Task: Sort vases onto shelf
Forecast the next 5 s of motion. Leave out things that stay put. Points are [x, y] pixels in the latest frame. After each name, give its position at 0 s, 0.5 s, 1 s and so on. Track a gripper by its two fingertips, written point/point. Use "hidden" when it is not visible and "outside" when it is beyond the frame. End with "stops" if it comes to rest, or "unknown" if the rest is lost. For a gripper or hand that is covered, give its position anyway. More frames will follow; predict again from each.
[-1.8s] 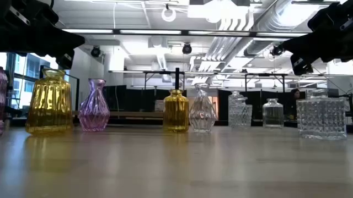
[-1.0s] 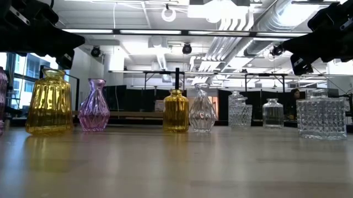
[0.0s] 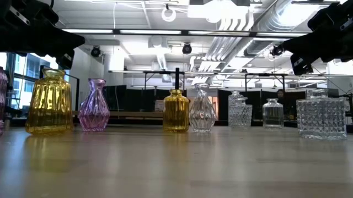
robot's left gripper: [84, 41]/[84, 41] [84, 41]/[84, 41] [84, 41]/[84, 41] [84, 41]/[84, 41] [84, 41]/[84, 41] [84, 41]/[84, 41] [84, 40]/[84, 40] [84, 40]/[84, 40] [84, 40]/[84, 40] [84, 40]/[84, 40] [95, 38]/[95, 38]
robot's right gripper: [282, 47]/[282, 47] [282, 47]/[282, 47] [282, 47]/[282, 47] [282, 47]/[282, 47] [282, 47]/[282, 47] [285, 3]/[285, 3] outside outside [205, 27]/[205, 27] [208, 44]/[208, 44] [210, 46]/[210, 46]

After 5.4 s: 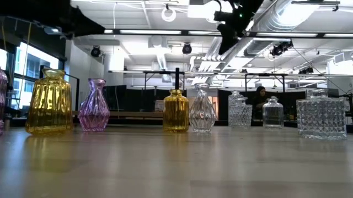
robot's left gripper: [106, 32]/[107, 32] [121, 43]/[123, 42] [121, 42]/[123, 40] [121, 42]/[123, 40] [121, 42]/[123, 41] stops
robot's right gripper: [219, 56]/[219, 56] [223, 83]/[226, 82] [222, 82]/[226, 81] [230, 83]/[233, 82] [226, 83]/[229, 82] [224, 84]/[231, 82] [229, 93]/[235, 91] [226, 96]/[233, 94] [230, 97]/[234, 96] [230, 96]/[231, 96] [229, 95]/[229, 95]

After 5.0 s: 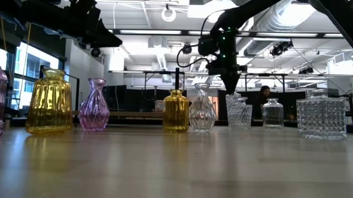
tall clear textured glass vase: [234, 108] [224, 101] [212, 73] [182, 49] [158, 55] [151, 74] [149, 74] [148, 81] [147, 87] [147, 88] [149, 89]
robot's left gripper: [120, 45]/[123, 43] [120, 45]/[123, 43] [119, 51]/[121, 49] [117, 55]/[119, 54] [117, 56]/[119, 54] [117, 59]/[119, 58] [124, 78]/[126, 78] [132, 84]/[135, 84] [133, 87]/[135, 86] [133, 86]/[135, 86] [137, 93]/[138, 93]
robot's right gripper: [229, 95]/[229, 95] [221, 85]/[221, 85] [211, 56]/[211, 56] [187, 28]/[188, 28] [162, 42]/[163, 42] [156, 56]/[156, 56] [156, 56]/[157, 56] [156, 57]/[157, 57] [155, 71]/[155, 71] stops

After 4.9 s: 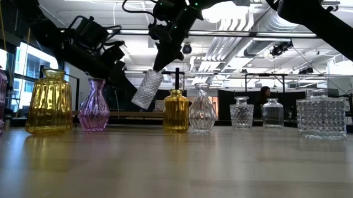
tall clear textured glass vase: [148, 88] [153, 90] [157, 91] [156, 91] [155, 91] [158, 92] [159, 92] [162, 92] stops
robot's left gripper: [135, 92]/[137, 92] [143, 95]/[143, 95] [147, 98]/[147, 98] [148, 98]/[148, 98] [149, 98]/[149, 98] [152, 95]/[152, 95] [151, 97]/[151, 97] [150, 97]/[150, 97] [150, 98]/[150, 98] [150, 99]/[150, 99] [151, 76]/[151, 76]
robot's right gripper: [155, 70]/[155, 70] [157, 71]/[157, 71] [157, 71]/[158, 72] [155, 70]/[156, 71] [158, 71]/[159, 72] [159, 72]/[160, 73] [158, 72]/[160, 73] [158, 72]/[161, 73] [156, 70]/[158, 71] [156, 57]/[159, 57] [167, 53]/[167, 53]

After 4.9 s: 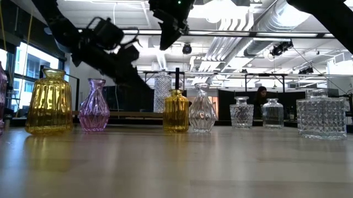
robot's left gripper: [151, 90]/[151, 90] [115, 45]/[115, 45] [100, 38]/[100, 38] stops
robot's right gripper: [163, 52]/[164, 52] [165, 67]/[165, 67] [160, 72]/[160, 72] [162, 75]/[162, 75] [162, 76]/[162, 76] [162, 76]/[162, 76] [163, 77]/[163, 77] [163, 76]/[163, 76] [163, 76]/[163, 76] [163, 79]/[163, 79] [165, 80]/[165, 80]

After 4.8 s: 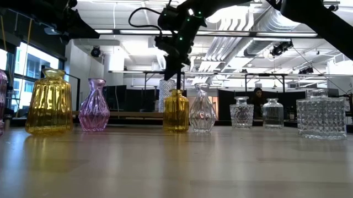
robot's right gripper: [166, 81]/[166, 81] [163, 79]/[163, 79] [160, 85]/[160, 85] [157, 86]/[157, 86] [162, 67]/[162, 67] [172, 72]/[172, 72] [170, 72]/[170, 72] [169, 76]/[169, 76] [168, 76]/[168, 76] [167, 75]/[167, 75] [165, 80]/[165, 80]

